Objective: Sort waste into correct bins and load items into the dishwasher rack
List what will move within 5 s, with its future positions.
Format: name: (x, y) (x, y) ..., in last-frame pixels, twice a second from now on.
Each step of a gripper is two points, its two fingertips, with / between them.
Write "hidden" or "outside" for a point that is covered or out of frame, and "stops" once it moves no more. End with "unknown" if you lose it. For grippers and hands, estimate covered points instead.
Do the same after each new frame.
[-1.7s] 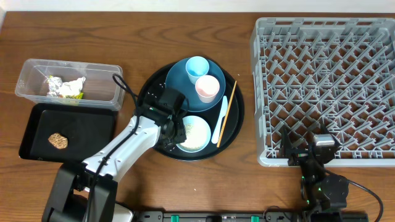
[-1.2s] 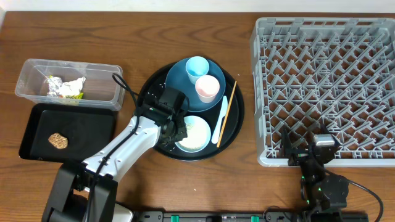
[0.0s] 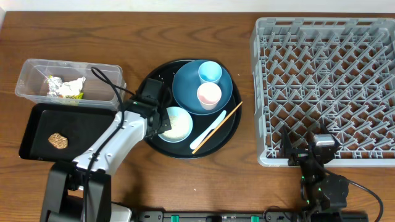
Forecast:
light blue bowl: (175, 125) (172, 123) (172, 123) (172, 123) (172, 123) (172, 123) (172, 123) (172, 123) (171, 123) (171, 123) (165, 123)
robot's left gripper: (155, 125)/(156, 124) (147, 119)/(160, 117) (140, 116)/(155, 113) (163, 122)/(179, 121) (179, 124)/(194, 125) (180, 125)/(194, 126) (182, 125)/(193, 125) (181, 124)/(192, 124) (182, 123)/(192, 124) (185, 126)/(188, 126) (185, 125)/(186, 125)

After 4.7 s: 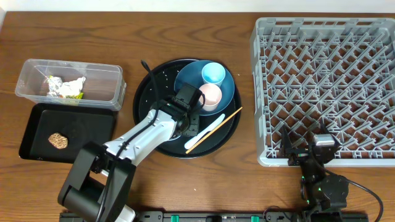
light blue bowl: (170, 123) (162, 123) (147, 123) (120, 123) (95, 122) (81, 118) (73, 116) (73, 115) (65, 113) (58, 109) (57, 109)
white rice: hidden hidden (147, 124) (121, 125) (95, 125) (80, 124) (72, 123) (74, 132) (75, 137) stops
robot's left gripper: (185, 125)/(187, 125) (183, 123)/(184, 123) (164, 115)/(164, 115) (132, 111)/(132, 111) (101, 108)/(101, 108) (83, 104)/(83, 104) (78, 104)/(78, 104) (78, 110)/(78, 109) (66, 109)/(66, 109) (65, 107)/(65, 107) (65, 105)/(65, 105)

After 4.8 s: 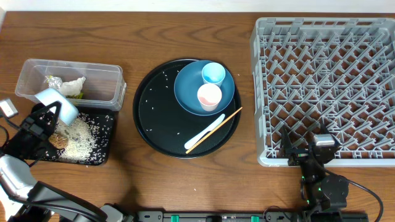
light blue bowl: (57, 107) (58, 113) (58, 118) (60, 118) (61, 113) (59, 111) (65, 108) (92, 101) (132, 105) (154, 114) (161, 118)
robot's left gripper: (65, 105)/(65, 105) (66, 109)/(66, 109) (64, 118)/(64, 118) (65, 116)/(65, 116) (66, 109)/(66, 109) (63, 107)/(63, 106) (67, 106)/(67, 105) (102, 94)/(102, 94) (146, 99)/(147, 99) (169, 113)/(169, 113) (164, 114)/(180, 115)

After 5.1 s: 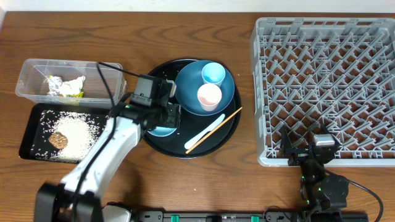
robot's left gripper: (165, 111)/(181, 113) (139, 104)/(170, 105) (123, 107)/(156, 106) (123, 107)/(157, 106) (124, 108)/(157, 106) (124, 108)/(157, 106) (124, 108)/(157, 106) (124, 107)/(157, 106) (147, 98)/(177, 100) (180, 98)/(207, 96) (186, 98)/(213, 97)

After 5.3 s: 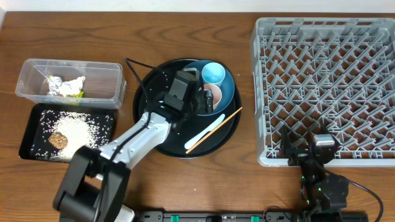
pink cup: (209, 97) (211, 99) (200, 113) (196, 123) (198, 128) (198, 125) (203, 111) (206, 109) (208, 108) (210, 107) (212, 107)
robot's left gripper: (190, 96)/(211, 94) (201, 94)/(204, 94) (197, 95)/(197, 95) (189, 119)/(190, 119) (184, 120)/(185, 120) (193, 115)/(194, 116) (196, 102)/(197, 102) (197, 100)/(197, 100) (206, 97)/(206, 98) (209, 99)/(210, 99) (211, 100)/(211, 100)
robot's right gripper: (284, 127)/(319, 125) (284, 127)/(319, 125) (284, 127)/(319, 125) (284, 127)/(319, 125) (284, 127)/(319, 125) (284, 127)/(319, 125) (262, 142)/(289, 124) (251, 163)/(259, 127) (249, 164)/(248, 126) (246, 150)/(243, 117) (241, 140)/(240, 107)

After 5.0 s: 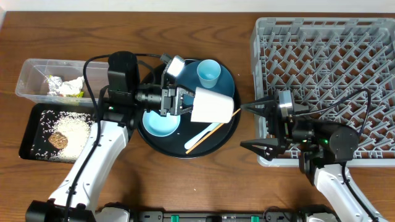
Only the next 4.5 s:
pink cup: (212, 107) (216, 110) (220, 114) (220, 114) (220, 117) (216, 118) (214, 116) stops
robot's left gripper: (211, 100)/(211, 100) (213, 102)/(213, 102) (219, 107)/(219, 107) stops
robot's right gripper: (241, 140)/(240, 107) (233, 140)/(233, 105) (230, 138)/(231, 103) (226, 140)/(226, 104) (226, 133)/(226, 107) (226, 125)/(226, 108) (225, 133)/(224, 106) (224, 134)/(224, 107) (222, 133)/(222, 109) (221, 132)/(221, 106)

